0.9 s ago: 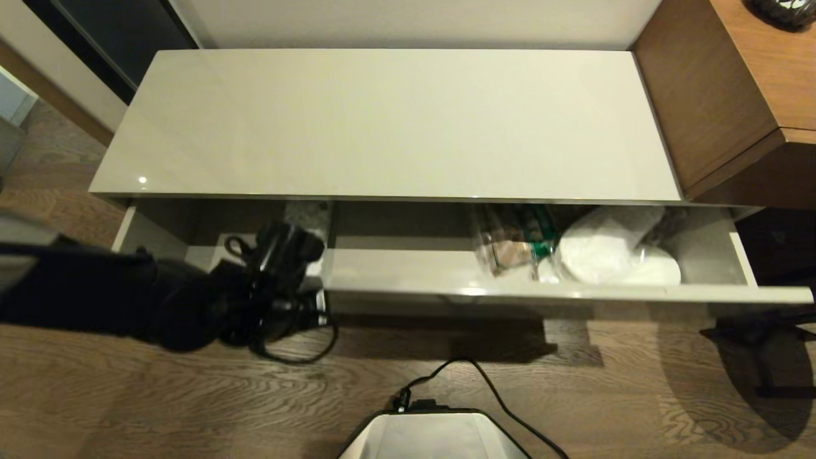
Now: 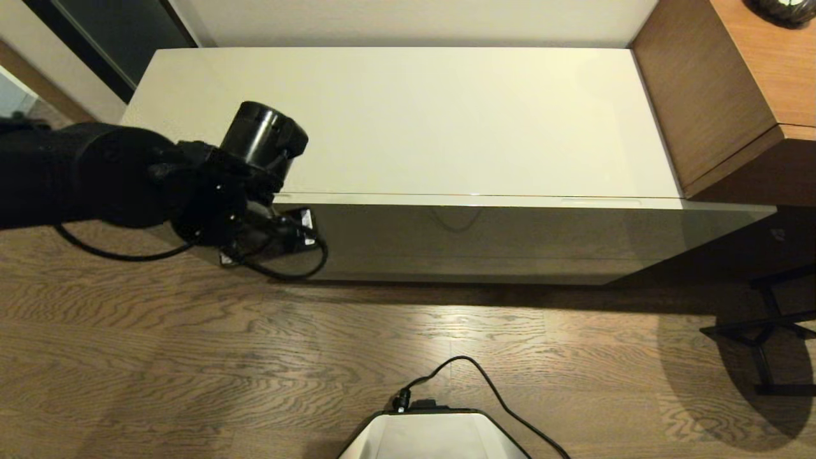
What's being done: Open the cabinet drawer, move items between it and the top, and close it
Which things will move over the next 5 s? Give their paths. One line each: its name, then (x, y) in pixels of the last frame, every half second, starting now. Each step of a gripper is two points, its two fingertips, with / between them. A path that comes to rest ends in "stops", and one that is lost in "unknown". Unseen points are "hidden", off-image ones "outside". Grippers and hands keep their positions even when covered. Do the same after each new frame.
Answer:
robot's left gripper: (290, 237)/(292, 236) (175, 361)/(178, 360) outside outside outside outside outside outside outside outside outside

